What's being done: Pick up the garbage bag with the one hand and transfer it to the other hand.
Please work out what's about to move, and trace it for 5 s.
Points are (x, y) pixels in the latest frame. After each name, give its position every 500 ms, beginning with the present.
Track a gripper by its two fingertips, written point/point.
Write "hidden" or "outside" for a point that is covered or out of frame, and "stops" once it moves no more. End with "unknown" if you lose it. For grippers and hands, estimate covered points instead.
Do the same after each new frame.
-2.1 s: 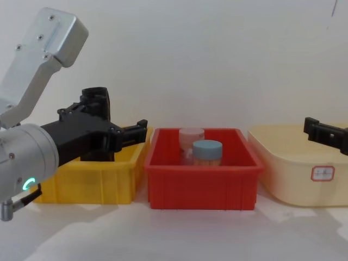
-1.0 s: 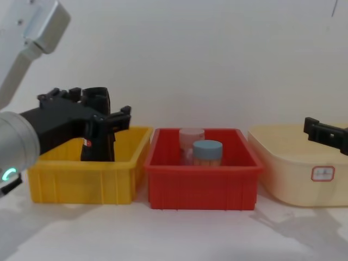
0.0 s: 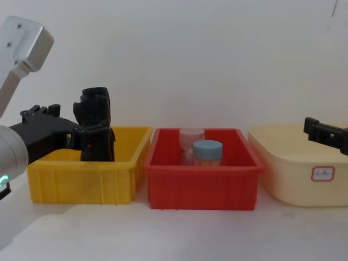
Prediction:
black garbage bag roll: (95, 144) (95, 144) (96, 137) (97, 130) (106, 85) (148, 58) (206, 50) (268, 59) (301, 71) (305, 73) (309, 74)
left gripper: (107, 132)/(55, 110) (108, 123)/(60, 104) (110, 114)/(71, 98) (113, 105)/(82, 93) (121, 59)/(91, 47) (164, 25)/(136, 15) (223, 15)/(197, 6) (287, 23)/(262, 15) (322, 35)/(297, 26) (326, 36)/(301, 27) (330, 37)/(304, 28)

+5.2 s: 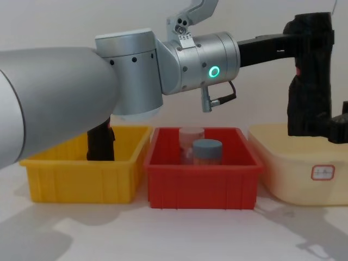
black garbage bag roll: (310, 74) (311, 74) (311, 74) (313, 72) (325, 70) (346, 71) hidden hidden hidden (327, 159) (327, 159)
left gripper: (332, 37)/(306, 29) (332, 37)/(306, 29) (332, 37)/(305, 28) (336, 37)/(302, 27) (344, 37)/(300, 28) (344, 37)/(299, 35) (345, 36)/(299, 35) (295, 31)/(249, 28) (245, 25)/(199, 22) (196, 19)/(149, 15) (131, 14)/(80, 5)
right gripper: (306, 124)/(345, 108) (295, 116)/(332, 103) (286, 108)/(320, 99) (287, 105)/(316, 98) (303, 103)/(327, 96) (339, 104)/(347, 97) outside outside outside (259, 78)/(297, 63) (226, 97)/(262, 82)

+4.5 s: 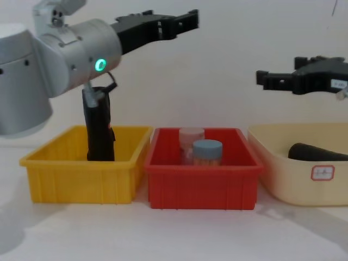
toothpick jar with blue lid: (207, 165) (207, 165) (207, 165) (207, 165) (207, 165) (207, 165) (208, 164) (208, 163) (225, 129) (246, 87) (283, 117)
left gripper: (196, 19)/(149, 15) (131, 14)/(80, 5) (64, 8)/(15, 1) outside outside outside outside outside outside outside outside
right gripper: (259, 78)/(297, 63) (226, 97)/(262, 82) (210, 118)/(242, 103) (204, 130)/(234, 115) (199, 139)/(229, 125) (195, 149)/(223, 135) (195, 148)/(220, 136) (195, 148)/(216, 137) (212, 114)/(234, 103) (234, 71)/(257, 60) (261, 95)/(288, 80)

